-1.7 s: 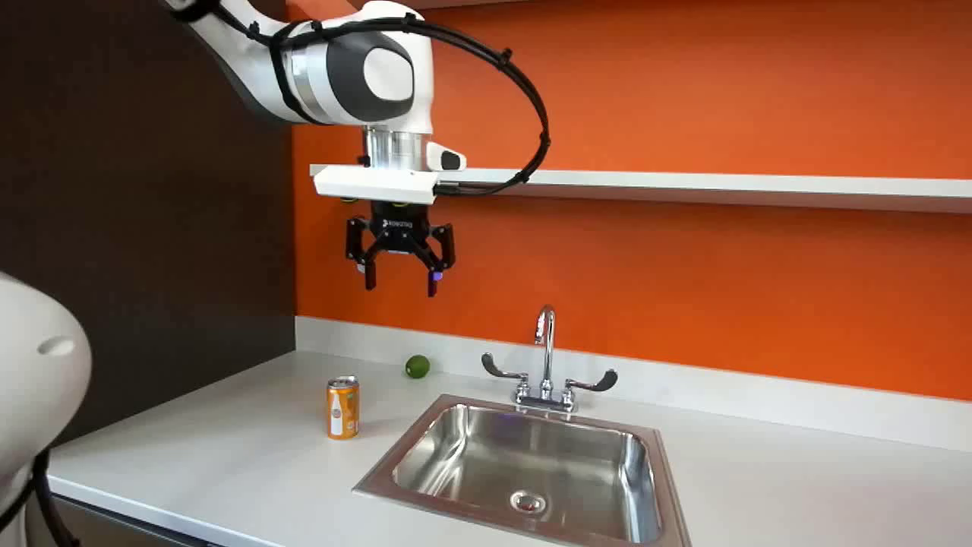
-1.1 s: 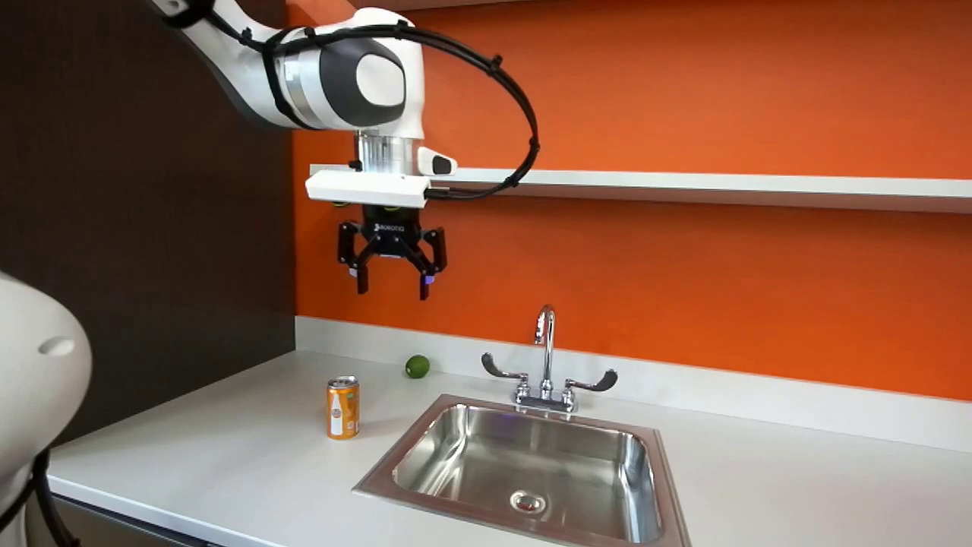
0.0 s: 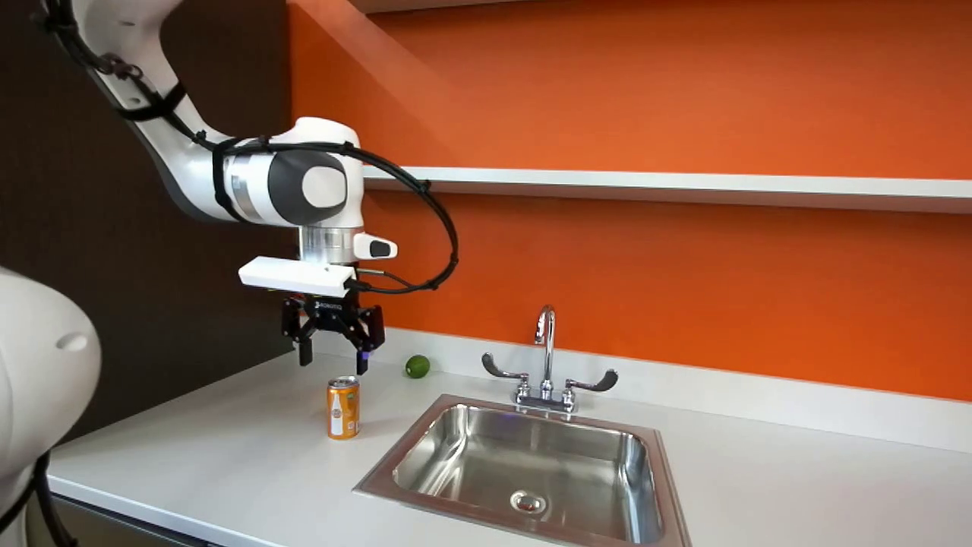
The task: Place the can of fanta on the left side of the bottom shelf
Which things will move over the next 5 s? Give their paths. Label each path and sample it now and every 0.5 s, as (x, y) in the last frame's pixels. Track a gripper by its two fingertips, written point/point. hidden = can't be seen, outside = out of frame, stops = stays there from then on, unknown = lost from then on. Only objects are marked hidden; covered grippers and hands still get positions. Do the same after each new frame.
orange Fanta can: (343, 407) (343, 407) (343, 407) (343, 407) (343, 407) (343, 407) (343, 407) (343, 407) (345, 404) (352, 392) (358, 380)
gripper: (362, 371)/(309, 364) (356, 390)/(305, 384) (358, 405)/(309, 399) (355, 415)/(307, 410) (351, 420)/(303, 415) (357, 415)/(311, 410) (361, 409)/(317, 403) (364, 406)/(322, 399) (366, 405)/(324, 398) (362, 406)/(334, 401) (367, 399)/(340, 394)

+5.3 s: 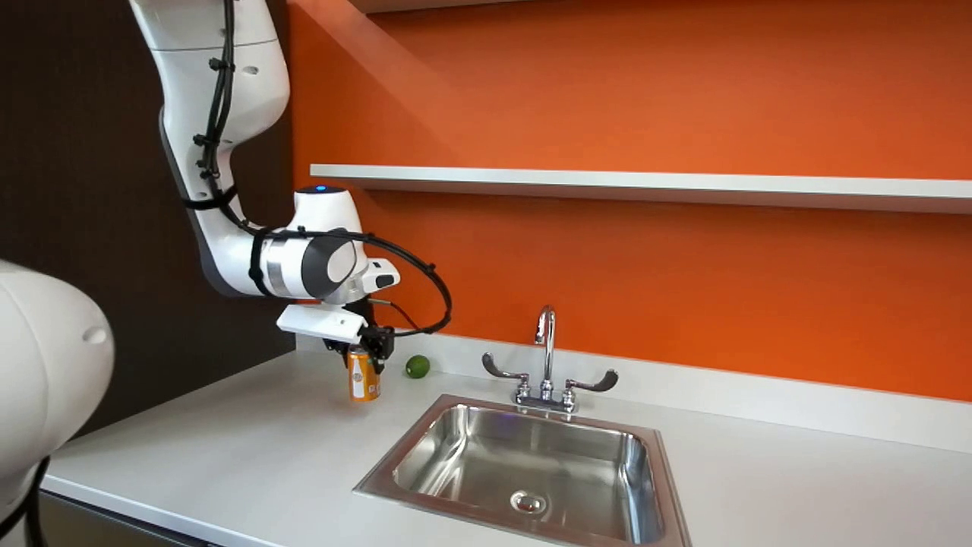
orange Fanta can: (363, 372) (366, 319) (358, 256) (354, 181) (356, 122) (370, 122) (385, 122) (396, 127) (404, 135) (407, 141) (413, 146)
gripper: (378, 370)/(351, 366) (383, 317)/(355, 316) (374, 251)/(345, 251) (371, 174)/(341, 174) (371, 109)/(341, 111) (379, 92)/(351, 95) (399, 112)/(373, 116) (414, 125)/(389, 128) (420, 133)/(396, 136) (421, 139)/(398, 142) (427, 138)/(397, 141)

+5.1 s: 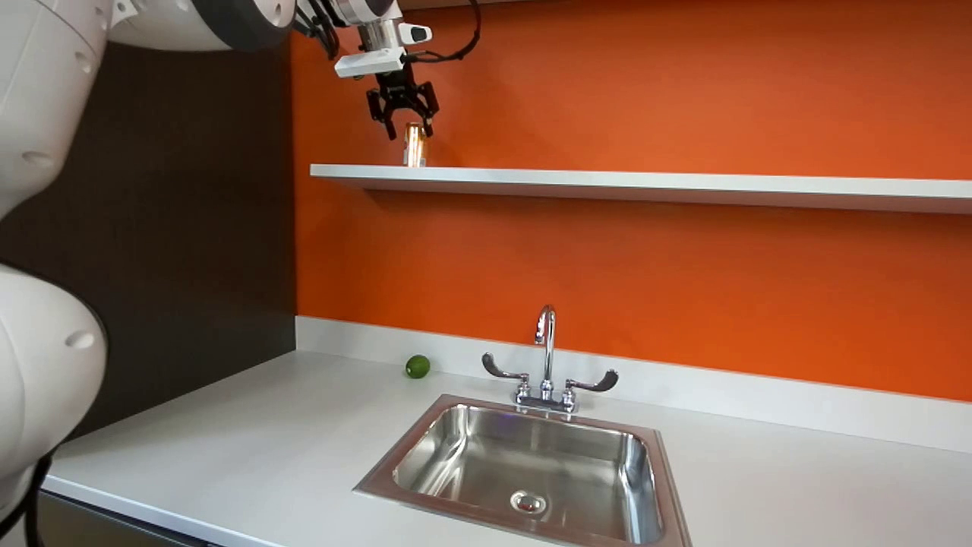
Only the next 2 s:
gripper: (430, 136)/(396, 139) (430, 129)/(395, 133) (419, 114)/(382, 119) (399, 127)/(358, 133) (392, 197)/(347, 201)

